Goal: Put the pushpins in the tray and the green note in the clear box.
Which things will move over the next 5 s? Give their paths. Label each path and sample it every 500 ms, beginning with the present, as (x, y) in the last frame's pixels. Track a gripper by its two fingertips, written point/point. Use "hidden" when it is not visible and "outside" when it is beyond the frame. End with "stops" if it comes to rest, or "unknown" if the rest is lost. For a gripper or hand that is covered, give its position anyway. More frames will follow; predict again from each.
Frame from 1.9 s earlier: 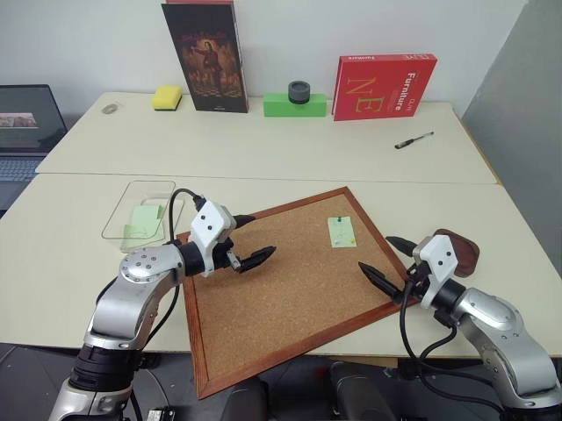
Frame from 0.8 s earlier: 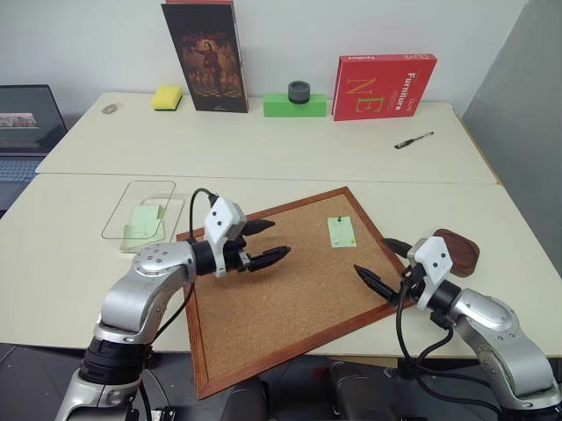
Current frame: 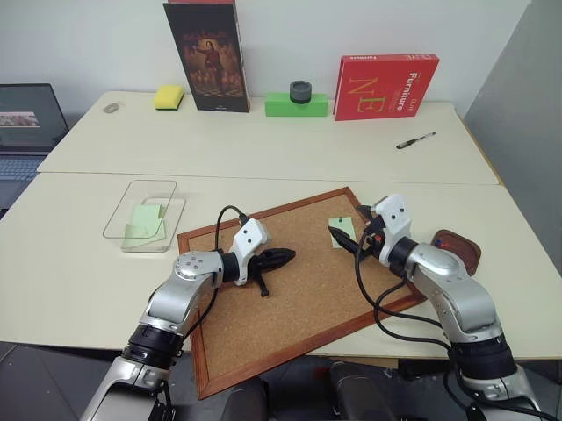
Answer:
green pushpin: (341, 219) (340, 219) (340, 219) (339, 219) (333, 201) (388, 216) (414, 231) (440, 245) (447, 248) stops
right gripper: (356, 207)/(328, 226) (350, 210)/(324, 227) (345, 213)/(331, 222) (340, 215)/(337, 218) (333, 197)/(330, 200) (389, 212)/(386, 215) (415, 227)/(412, 230) (440, 243)/(437, 245) (428, 241)/(419, 247) (391, 239)/(383, 244) (354, 237)/(347, 241)

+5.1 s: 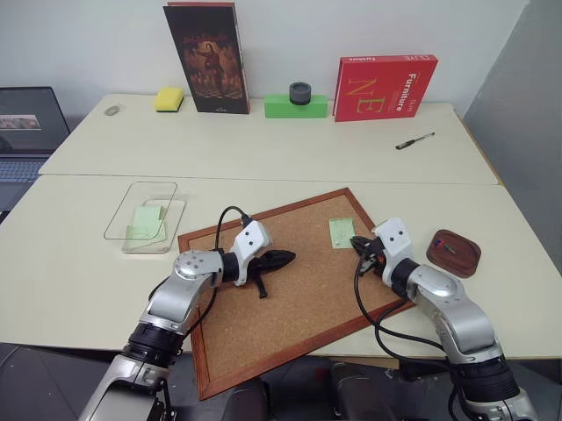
yellow pushpin: (353, 242) (351, 229) (391, 232) (436, 246) (439, 251) hidden (443, 254) stops
right gripper: (353, 238)/(350, 240) (352, 225)/(349, 228) (392, 229)/(389, 231) (440, 243)/(435, 247) (450, 246)/(439, 254) (402, 230)/(385, 242) (352, 233)/(336, 245) (341, 234)/(329, 245) (336, 235)/(331, 240) (334, 233)/(329, 237) (338, 233)/(326, 245)

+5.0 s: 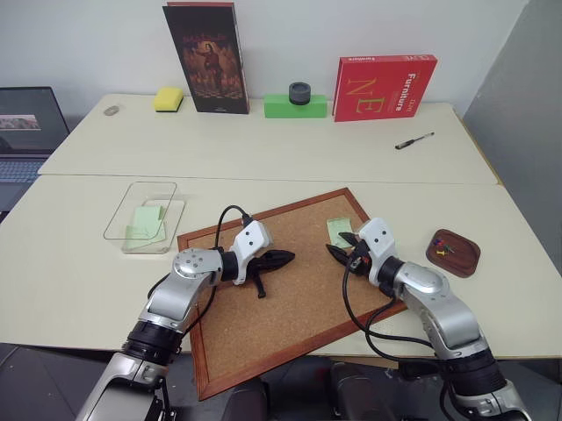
white pushpin: (336, 243) (336, 242) (331, 234) (325, 220) (328, 195) (326, 180) (323, 179) (323, 178) (326, 174) (348, 167) hidden
green paper note: (341, 232) (341, 232) (337, 223) (331, 209) (334, 179) (334, 161) (332, 159) (332, 160) (331, 161) (328, 168) (326, 184)
left gripper: (294, 253)/(295, 256) (294, 253)/(295, 256) (292, 252)/(292, 254) (287, 248)/(287, 252) (298, 193)/(311, 202) (315, 162)/(329, 170) (331, 157)/(334, 159) (331, 158)/(333, 159) (330, 158)/(331, 159) (327, 163)/(329, 165) (326, 177)/(327, 179)
right gripper: (338, 233)/(326, 245) (336, 238)/(331, 243) (331, 231)/(328, 235) (325, 218)/(321, 222) (327, 192)/(325, 197) (326, 176)/(323, 182) (323, 175)/(320, 181) (323, 175)/(319, 180) (326, 169)/(322, 175) (368, 180)/(364, 186) (452, 253)/(448, 258)

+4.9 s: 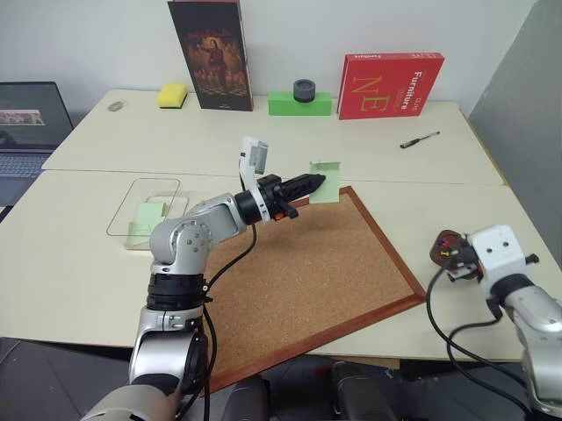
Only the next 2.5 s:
green paper note: (325, 182) (331, 192) (322, 186) (198, 157) (140, 194) (149, 209)
left gripper: (324, 175)/(326, 177) (332, 185)/(334, 187) (322, 179)/(324, 181) (199, 149)/(200, 153) (141, 186)/(143, 189) (140, 196)/(144, 200)
right gripper: (450, 251)/(445, 256) (462, 261)/(458, 266) (454, 245)/(442, 253) (355, 179)/(335, 217) (288, 198)/(276, 237) (284, 198)/(272, 238)

